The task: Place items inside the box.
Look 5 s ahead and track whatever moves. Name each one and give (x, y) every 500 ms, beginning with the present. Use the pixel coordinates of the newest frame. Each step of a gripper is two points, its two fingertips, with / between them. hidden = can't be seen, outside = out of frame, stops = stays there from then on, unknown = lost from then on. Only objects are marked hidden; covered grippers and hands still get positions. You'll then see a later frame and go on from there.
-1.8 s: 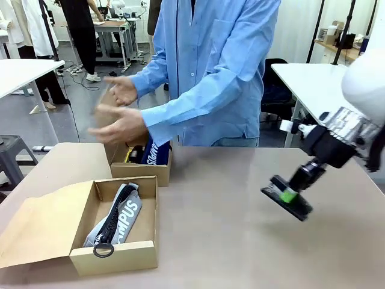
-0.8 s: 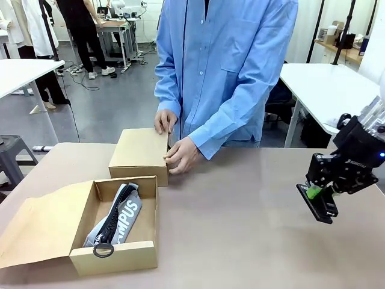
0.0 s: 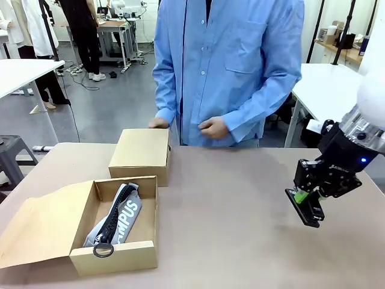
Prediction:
black stapler: (305, 207) (236, 195) (147, 195) (149, 205) (150, 214) (151, 222) stops
robot's right gripper: (309, 204)/(297, 201) (237, 189)/(225, 187) (152, 189)/(140, 188) (141, 197)/(128, 197) (143, 194)/(127, 193) (147, 197)/(122, 195) (152, 192)/(116, 188) (222, 187)/(191, 174) (341, 177)/(330, 150) (374, 186)/(368, 157) (369, 182)/(363, 153)

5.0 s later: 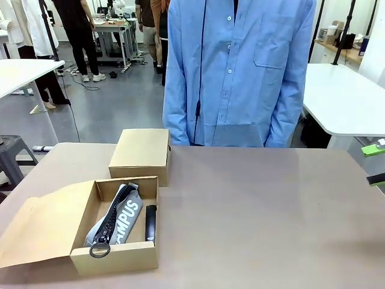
robot's left gripper: outside outside outside outside/(14, 151) (16, 183)/(24, 155) (25, 189)/(31, 163) (12, 194)/(24, 169) outside/(13, 173) (25, 215)/(37, 192) (35, 218)/(48, 196) (33, 213)/(50, 190)

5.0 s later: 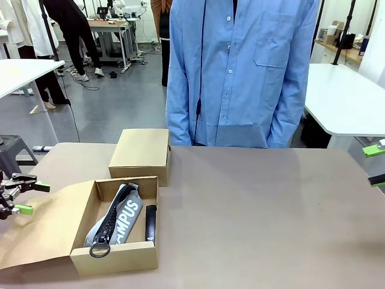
cardboard box with hinged lid: (86, 226) (86, 226) (85, 225) (86, 226) (84, 224) (86, 221) (98, 219) (109, 217) (116, 217) (118, 221) (118, 226)
robot's left gripper: (33, 213)/(50, 190) (24, 217)/(39, 194) (22, 224)/(34, 201) (23, 220)/(34, 198) (38, 216)/(51, 193) (12, 201)/(33, 177) outside/(29, 157) (53, 213)/(82, 182) (98, 186)/(111, 157) (115, 204)/(129, 176) (118, 215)/(132, 188)

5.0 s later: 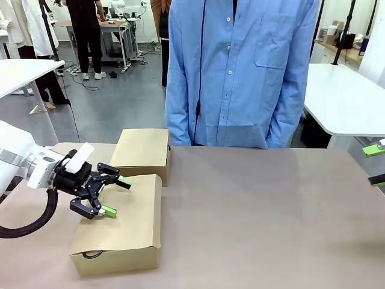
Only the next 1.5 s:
robot's left gripper: (118, 215)/(132, 188) (81, 202)/(93, 179) outside/(14, 203) outside/(10, 204)

